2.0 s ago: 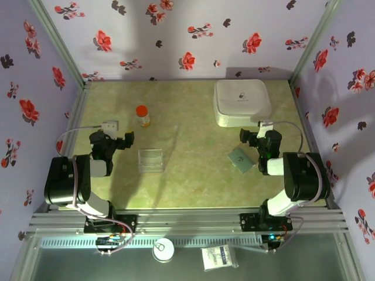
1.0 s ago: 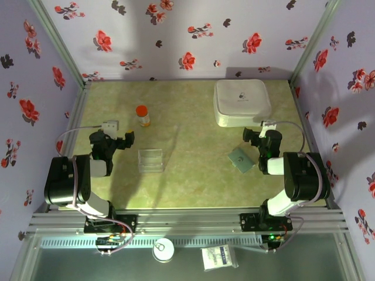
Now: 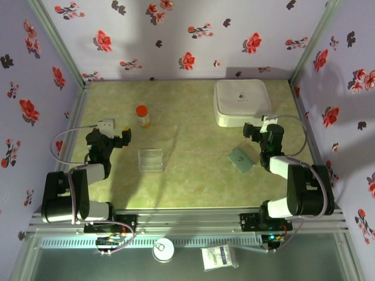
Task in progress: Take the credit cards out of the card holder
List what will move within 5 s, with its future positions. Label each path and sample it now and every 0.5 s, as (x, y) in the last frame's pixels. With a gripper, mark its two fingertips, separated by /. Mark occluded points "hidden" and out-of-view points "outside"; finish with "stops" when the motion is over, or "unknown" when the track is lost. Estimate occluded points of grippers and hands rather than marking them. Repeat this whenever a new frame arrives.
clear plastic card stand: (151, 161) (151, 161) (151, 161) (151, 161) (151, 161) (151, 161) (151, 160) (161, 150) (179, 135) (188, 128) (189, 127)
robot's left gripper: (106, 127)/(127, 128) (104, 126)/(124, 123) (115, 138)/(131, 133) (128, 152)/(138, 150) (137, 153)/(141, 152) (138, 155)/(140, 155) (139, 155)/(139, 155) (144, 146)/(144, 146) (167, 130)/(167, 130) (177, 124)/(177, 124) (179, 122)/(180, 122)
robot's right gripper: (249, 124)/(269, 126) (244, 123)/(265, 126) (243, 132)/(262, 137) (242, 134)/(261, 140) (242, 135)/(261, 142) (242, 136)/(261, 142) (242, 136)/(261, 142) (242, 136)/(262, 143) stops

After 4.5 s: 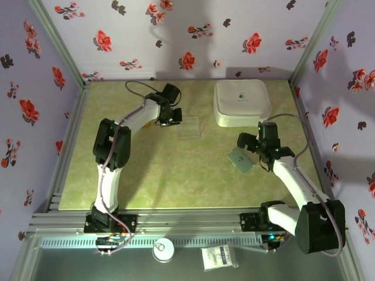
green card holder: (241, 160) (241, 160) (241, 160) (241, 160) (240, 161) (241, 164) (241, 165) (240, 166) (240, 165) (240, 165) (215, 163)
robot's left gripper: (177, 124)/(177, 124) (179, 122)/(180, 122) (178, 122)/(181, 121) (169, 126)/(174, 125) (146, 134)/(153, 133) (134, 141)/(141, 140) (131, 143)/(139, 141) (130, 143)/(138, 141) (128, 143)/(137, 141) (125, 142)/(134, 140) (124, 143)/(134, 140)
robot's right gripper: (243, 139)/(263, 144) (242, 139)/(262, 145) (239, 146)/(258, 151) (232, 146)/(250, 151) (221, 146)/(238, 149) (209, 162)/(226, 161) (219, 168)/(240, 168) (234, 162)/(254, 170) (231, 162)/(250, 169) (232, 162)/(247, 167) (212, 157)/(227, 160)

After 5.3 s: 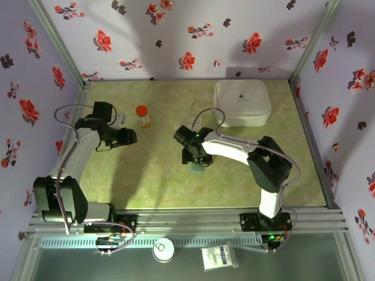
green card holder: (197, 162) (193, 164) (190, 166) (187, 167) stops
robot's left gripper: (125, 143)/(134, 140) (125, 143)/(135, 141) (135, 146)/(144, 144) (161, 159)/(164, 157) (171, 159)/(171, 159) (176, 163)/(176, 163) (183, 164)/(183, 164) (183, 165)/(183, 165) (184, 166)/(184, 166) (182, 166)/(182, 166) (180, 167)/(180, 167)
robot's right gripper: (189, 161)/(205, 160) (179, 166)/(195, 165) (179, 163)/(197, 163) (187, 164)/(198, 164) (186, 166)/(194, 165) (188, 166)/(192, 165) (190, 165)/(190, 165) (191, 165)/(191, 165) (202, 162)/(202, 162) (201, 164)/(204, 165) (196, 165)/(199, 165)

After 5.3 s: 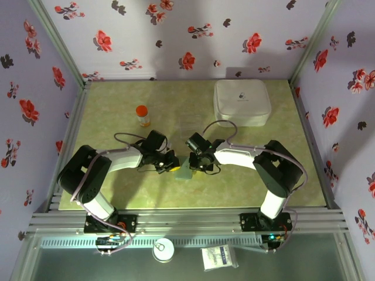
green card holder: (185, 168) (186, 167) (193, 163) (191, 160) (187, 161) (184, 161) (184, 161) (186, 161) stops
robot's left gripper: (180, 167)/(180, 167) (178, 166)/(180, 165) (170, 157)/(172, 156) (172, 158)/(174, 158) (173, 161)/(174, 160) (168, 163)/(168, 163) (172, 162)/(172, 162) (175, 163)/(175, 163) (174, 164)/(174, 164) (171, 164)/(171, 164) (169, 165)/(169, 165)
robot's right gripper: (194, 166)/(196, 167) (196, 166)/(197, 166) (202, 158)/(202, 158) (197, 152)/(198, 152) (188, 151)/(189, 151) (188, 151)/(188, 151) (193, 152)/(194, 152) (200, 154)/(201, 154) (210, 157)/(211, 157) (208, 159)/(208, 159) (207, 158)/(207, 158)

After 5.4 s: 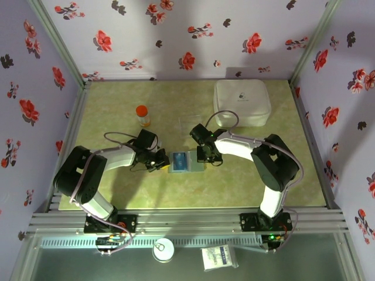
robot's right gripper: (207, 159)/(208, 159) (209, 159)/(212, 159) (212, 159)/(217, 159) (212, 159)/(218, 159) (212, 156)/(220, 156) (203, 157)/(211, 157) (197, 162)/(210, 162) (197, 162)/(211, 161) (198, 162)/(211, 161) (198, 161)/(211, 160) (189, 155)/(201, 156)

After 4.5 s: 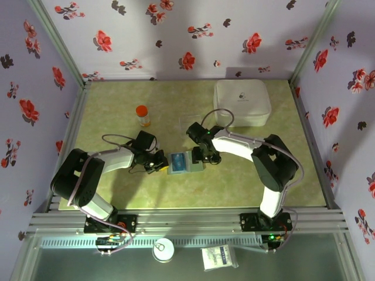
robot's left gripper: (168, 166)/(168, 166) (168, 166)/(168, 166) (168, 165)/(168, 165) (168, 159)/(171, 158) (169, 162)/(173, 160) (170, 163)/(172, 162) (170, 163)/(172, 162) (170, 163)/(172, 162) (170, 162)/(171, 161) (171, 164)/(173, 163) (172, 164)/(173, 163)
robot's right gripper: (198, 161)/(211, 160) (189, 155)/(201, 156) (183, 156)/(193, 157) (183, 158)/(191, 159) (182, 159)/(190, 160) (180, 159)/(185, 160) stops

